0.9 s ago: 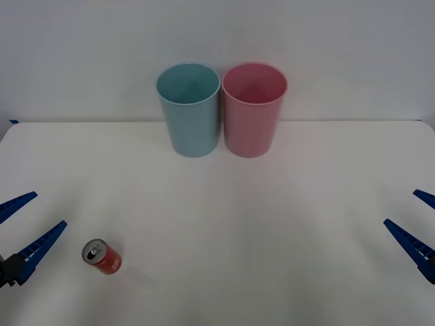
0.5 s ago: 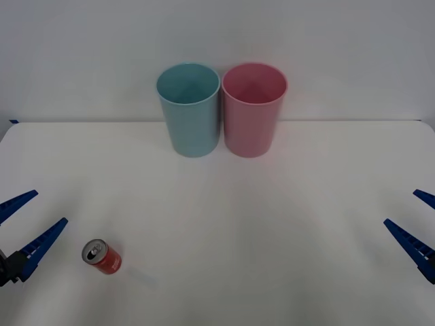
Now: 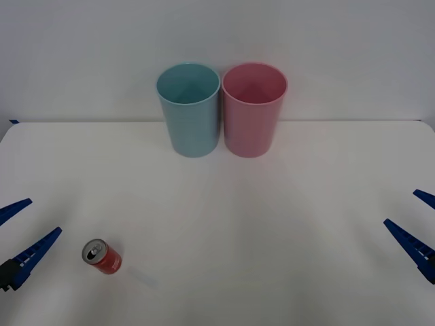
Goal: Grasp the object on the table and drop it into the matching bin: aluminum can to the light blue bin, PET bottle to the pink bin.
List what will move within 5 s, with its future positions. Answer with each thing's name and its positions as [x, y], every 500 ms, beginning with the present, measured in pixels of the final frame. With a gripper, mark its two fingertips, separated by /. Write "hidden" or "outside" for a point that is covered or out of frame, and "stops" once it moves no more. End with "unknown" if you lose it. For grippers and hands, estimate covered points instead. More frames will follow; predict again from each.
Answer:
red aluminum soda can: [102, 257] [102, 257] [102, 257] [102, 257] [102, 257] [102, 257] [102, 257] [102, 257] [100, 255] [94, 245] [86, 217]
robot's left gripper: [56, 231]/[28, 204] [52, 251]/[29, 220] [60, 276]/[40, 238] [70, 292]/[52, 253] [93, 291]/[73, 254] [107, 279]/[85, 246] [122, 271]/[100, 238] [124, 262]/[109, 240] [113, 251]/[112, 249] [109, 243]/[107, 240] [104, 214]/[102, 212]

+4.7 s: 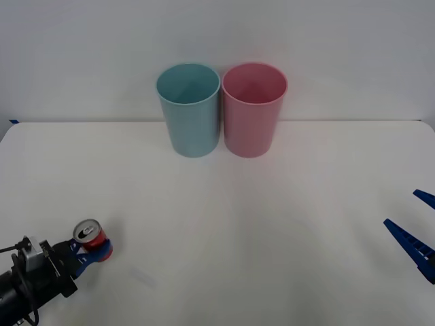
red aluminum soda can: [92, 240] [83, 205] [74, 169] [87, 112] [112, 66] [141, 46] [160, 42] [177, 38] hidden hidden hidden
robot's left gripper: [107, 235]/[106, 233] [102, 200]/[100, 199] [88, 161]/[86, 160] [102, 103]/[100, 102] [125, 58]/[124, 58] [162, 39]/[160, 38] [183, 33]/[181, 32] [193, 36]/[177, 30] [194, 42]/[163, 33] [153, 60]/[122, 49] [86, 98]/[55, 83]

